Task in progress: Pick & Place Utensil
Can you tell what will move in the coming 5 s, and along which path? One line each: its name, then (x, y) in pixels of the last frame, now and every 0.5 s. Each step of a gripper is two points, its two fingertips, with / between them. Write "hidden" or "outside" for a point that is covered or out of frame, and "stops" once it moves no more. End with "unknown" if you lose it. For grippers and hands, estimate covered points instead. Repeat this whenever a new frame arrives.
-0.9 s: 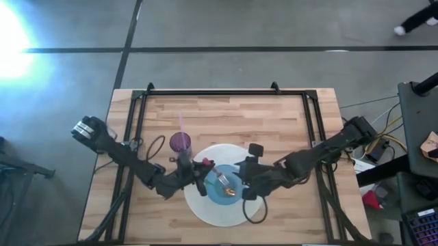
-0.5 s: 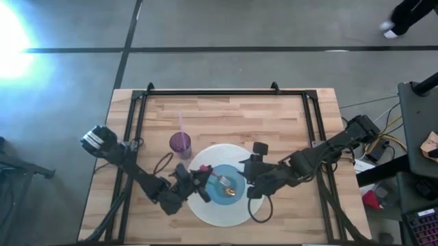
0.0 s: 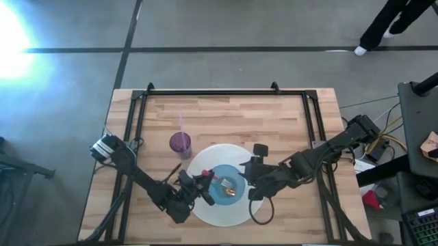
pink-handled fork: (217, 178) (217, 180) (217, 180) (218, 181) (219, 184) (217, 188) stops
robot's left gripper: (212, 172)/(213, 172) (212, 173)/(213, 174) (212, 173)/(213, 174) (212, 173)/(214, 175) (212, 173)/(216, 176) (210, 171)/(217, 177) (209, 170)/(216, 178) (196, 194)/(192, 204) (173, 189)/(173, 189) (167, 183)/(167, 183) (170, 177)/(170, 177)
robot's right gripper: (240, 173)/(240, 166) (240, 176)/(241, 169) (240, 175)/(241, 169) (240, 175)/(241, 169) (240, 176)/(241, 170) (240, 176)/(241, 170) (252, 178)/(252, 172) (265, 162)/(265, 158) (274, 149)/(274, 146) (271, 139)/(271, 136) (274, 135)/(274, 133)

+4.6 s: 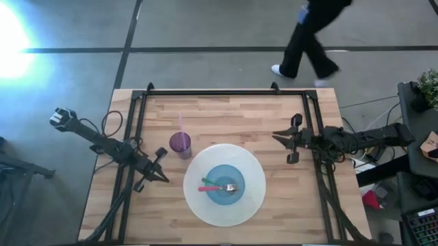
robot's left gripper: (168, 182)/(168, 182) (170, 177)/(170, 177) (166, 174)/(166, 174) (166, 171)/(166, 171) (170, 162)/(170, 162) stops

